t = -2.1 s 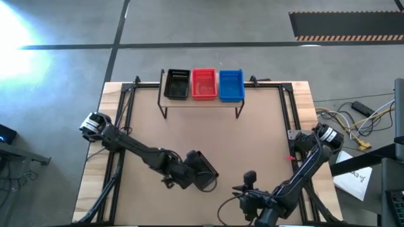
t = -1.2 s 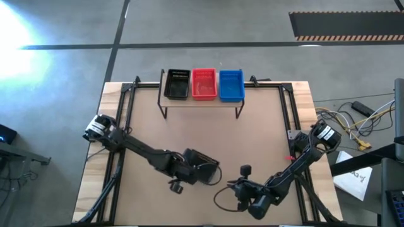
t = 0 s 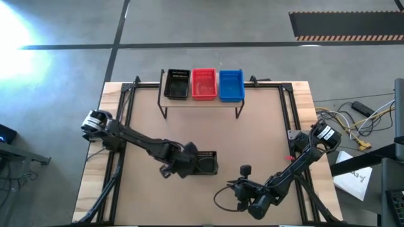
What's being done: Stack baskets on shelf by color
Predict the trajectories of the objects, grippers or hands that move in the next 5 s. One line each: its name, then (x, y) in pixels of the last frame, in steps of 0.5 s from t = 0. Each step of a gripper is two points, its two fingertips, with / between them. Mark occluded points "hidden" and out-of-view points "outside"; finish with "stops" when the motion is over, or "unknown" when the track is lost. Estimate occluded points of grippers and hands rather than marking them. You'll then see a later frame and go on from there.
black plastic basket: (201, 163) (205, 163) (208, 162) (208, 162) (208, 161) (206, 156) (194, 140) (177, 81) (177, 86) (176, 90) (177, 91)
robot's left gripper: (189, 161)/(182, 166) (192, 166)/(192, 167) (193, 172)/(193, 172) (191, 170)/(191, 170) (194, 165)/(189, 168) (194, 165)/(194, 165) (186, 157)/(186, 157) (173, 95)/(173, 95) (174, 100)/(174, 100) (174, 99)/(175, 102) (177, 104)/(177, 109)

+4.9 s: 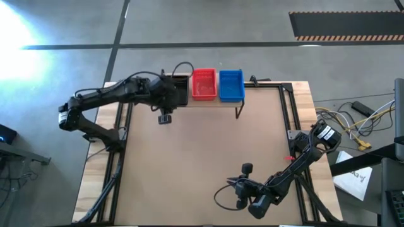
robot's left gripper: (176, 101)/(176, 107) (179, 105)/(180, 111) (181, 102)/(181, 107) (180, 100)/(181, 105) (176, 106)/(177, 112) (178, 127)/(179, 133) (164, 126)/(164, 126) (155, 125)/(155, 125) (159, 134)/(159, 134) stops
robot's right gripper: (227, 180)/(228, 179) (227, 180)/(228, 179) (227, 180)/(228, 179) (227, 180)/(228, 179) (229, 181)/(230, 179) (236, 163)/(236, 163) (247, 141)/(247, 141) (253, 142)/(253, 142) (253, 143)/(253, 143) (255, 142)/(255, 142) (253, 133)/(253, 133)

